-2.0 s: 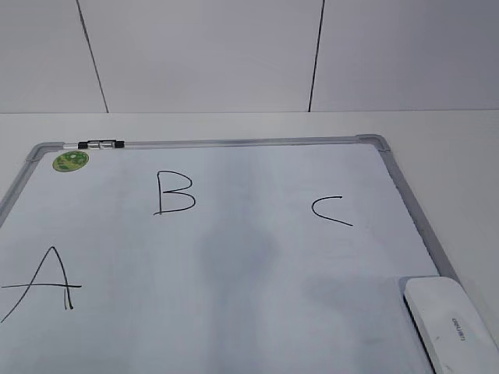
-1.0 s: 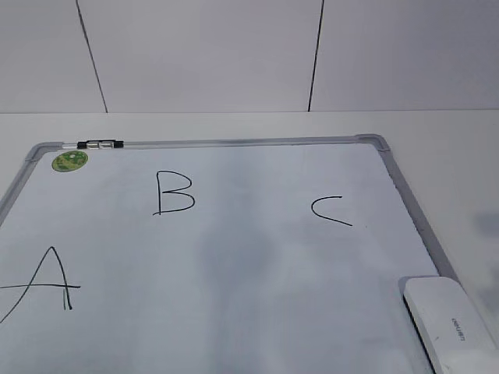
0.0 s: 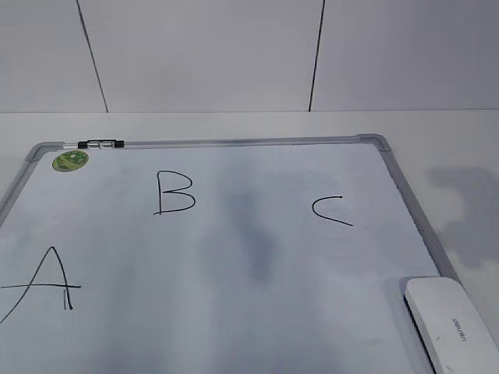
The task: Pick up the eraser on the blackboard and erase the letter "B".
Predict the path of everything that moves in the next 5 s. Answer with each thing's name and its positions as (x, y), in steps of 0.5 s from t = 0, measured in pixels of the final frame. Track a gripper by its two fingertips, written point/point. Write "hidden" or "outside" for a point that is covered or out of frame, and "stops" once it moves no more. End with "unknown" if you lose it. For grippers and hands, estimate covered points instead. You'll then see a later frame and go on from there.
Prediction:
robot's left gripper: outside outside outside/(12, 198) (11, 198)/(32, 199) (17, 200)/(37, 201) (20, 210)/(40, 211) (25, 210)/(36, 211) (28, 210)/(34, 210) (28, 209)/(34, 210) (29, 209)/(35, 210) (33, 209)/(38, 209)
robot's right gripper: outside outside outside outside outside outside outside (497, 273)/outside (444, 314)/(497, 313) (449, 311)/outside (435, 320)/outside

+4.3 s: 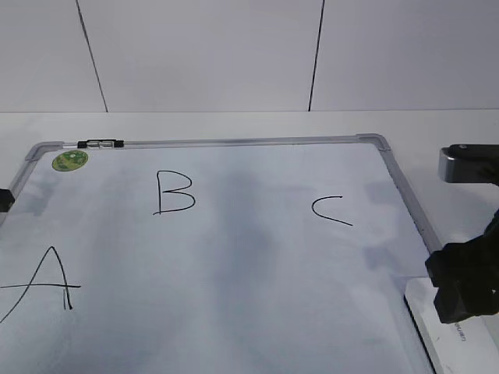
robot's right gripper: (448, 312)/outside (442, 311)/outside (430, 337)/outside (434, 326)/outside (436, 324)/(497, 327) (453, 306)/outside (446, 300)/outside (439, 325)/outside (430, 319)/(491, 317) (426, 332)/(486, 330) (424, 329)/(483, 327)

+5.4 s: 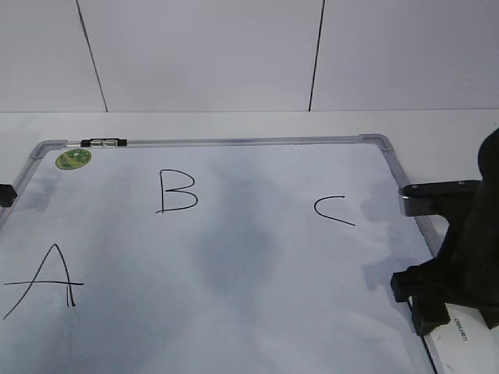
white board eraser: (455, 332) (455, 330) (441, 312) (373, 249) (306, 187) (249, 170) (225, 178) (211, 188) (186, 201) (158, 215) (139, 224)
robot's right gripper: (428, 329)/(480, 327) (429, 329)/(482, 327) (427, 315)/(480, 312) (392, 240)/(439, 235) (303, 150)/(342, 144) (233, 162)/(267, 155) (198, 173)/(229, 161) (192, 188)/(220, 173) (158, 205)/(184, 183) (103, 235)/(134, 209) (118, 229)/(151, 207)

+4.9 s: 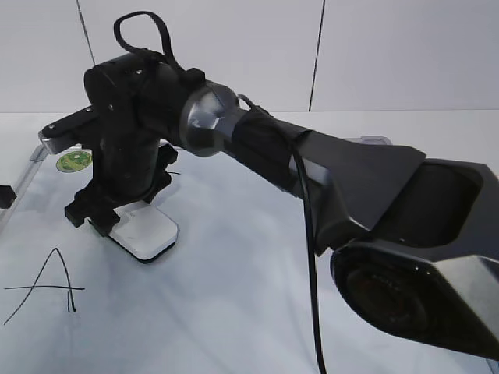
white board eraser: (134, 227) (163, 207) (192, 187) (220, 167) (200, 176) (180, 188) (191, 178) (218, 165) (242, 154) (284, 114) (366, 104)
robot's left gripper: (36, 212)/(41, 212) (37, 212)/(42, 212) (38, 211)/(43, 211) (39, 211)/(43, 211) (38, 211)/(43, 211) (37, 212)/(41, 212) (38, 212)/(43, 212) (40, 211)/(44, 211) (42, 211)/(46, 211) (41, 214)/(46, 214) (37, 222)/(41, 222)
robot's right gripper: (116, 231)/(148, 208) (149, 201)/(181, 186) (213, 170)/(241, 159) (206, 173)/(234, 161) (165, 196)/(191, 176) (147, 205)/(174, 184) (164, 190)/(193, 177) (202, 164)/(231, 157) (221, 151)/(250, 142) (255, 109)/(288, 98) (327, 96)/(368, 82)

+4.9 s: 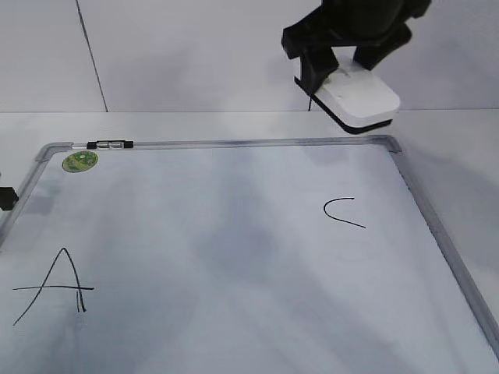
white board eraser: (346, 89) (440, 164) (453, 200) (429, 205) (429, 208) (427, 211) (423, 214) stops
gray-framed whiteboard: (232, 265) (233, 265) (237, 266) (240, 266) stops
robot's right gripper: (314, 87)/(353, 73) (422, 171)/(469, 160) (414, 191)/(457, 184) (396, 183)/(436, 176) (397, 200)/(436, 195) (393, 205)/(430, 200) (393, 208)/(430, 203) (391, 211)/(434, 205) (393, 214)/(437, 208) (397, 197)/(441, 194) (384, 161)/(429, 161)

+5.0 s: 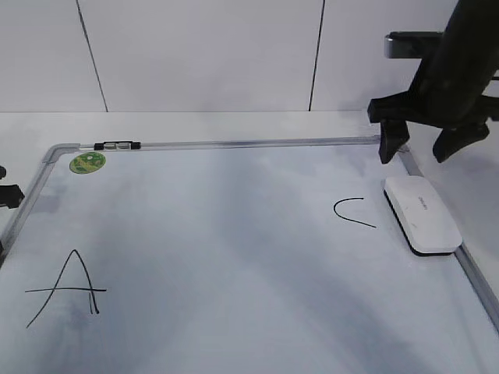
robot's left gripper: (46, 225)/(51, 225) (45, 226)/(52, 225) (42, 187)/(58, 185) (23, 162)/(40, 162) outside outside outside outside outside outside outside
robot's right gripper: (386, 160)/(431, 159) (394, 154)/(436, 152) (394, 139)/(430, 138) (431, 86)/(472, 87) outside outside outside outside outside outside outside

